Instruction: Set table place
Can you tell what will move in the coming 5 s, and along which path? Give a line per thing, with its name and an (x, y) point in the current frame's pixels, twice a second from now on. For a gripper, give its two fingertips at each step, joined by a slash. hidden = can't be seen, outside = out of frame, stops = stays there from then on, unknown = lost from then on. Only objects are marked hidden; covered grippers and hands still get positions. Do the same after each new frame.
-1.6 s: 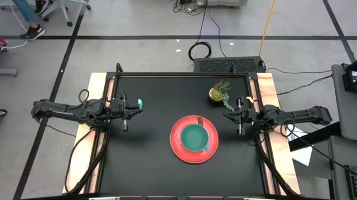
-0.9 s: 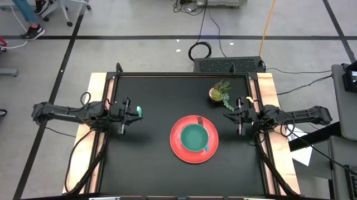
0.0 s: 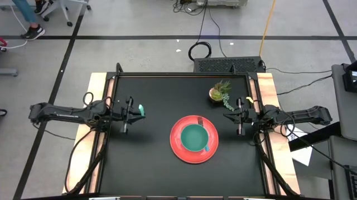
metal spoon with teal handle: (142, 114) (154, 116) (165, 120) (176, 124) (187, 128) (193, 130) (201, 133) (207, 135) (207, 135) (206, 136) (205, 137)
left gripper: (146, 117)/(146, 116) (156, 120)/(156, 119) (167, 123)/(167, 122) (176, 127)/(177, 126) (186, 131)/(187, 130) (193, 133)/(194, 132) (201, 135)/(201, 134) (207, 136)/(208, 135) stops

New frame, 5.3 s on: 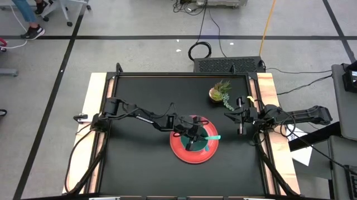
left gripper: (206, 140)/(207, 138) (206, 141)/(207, 139) (206, 141)/(207, 139) (206, 141)/(206, 139) (205, 143)/(207, 138) (204, 143)/(207, 137) (203, 143)/(206, 137) (198, 140)/(201, 133) (192, 136)/(195, 129) (183, 117)/(184, 114) (168, 102)/(168, 101)

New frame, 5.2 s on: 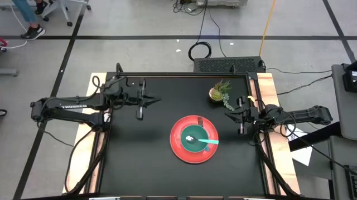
left gripper: (161, 99)/(161, 98) (147, 95)/(146, 94) (144, 104)/(144, 103) (139, 108)/(139, 107) (137, 110)/(137, 109) (137, 114)/(137, 112) (139, 116)/(139, 115) stops

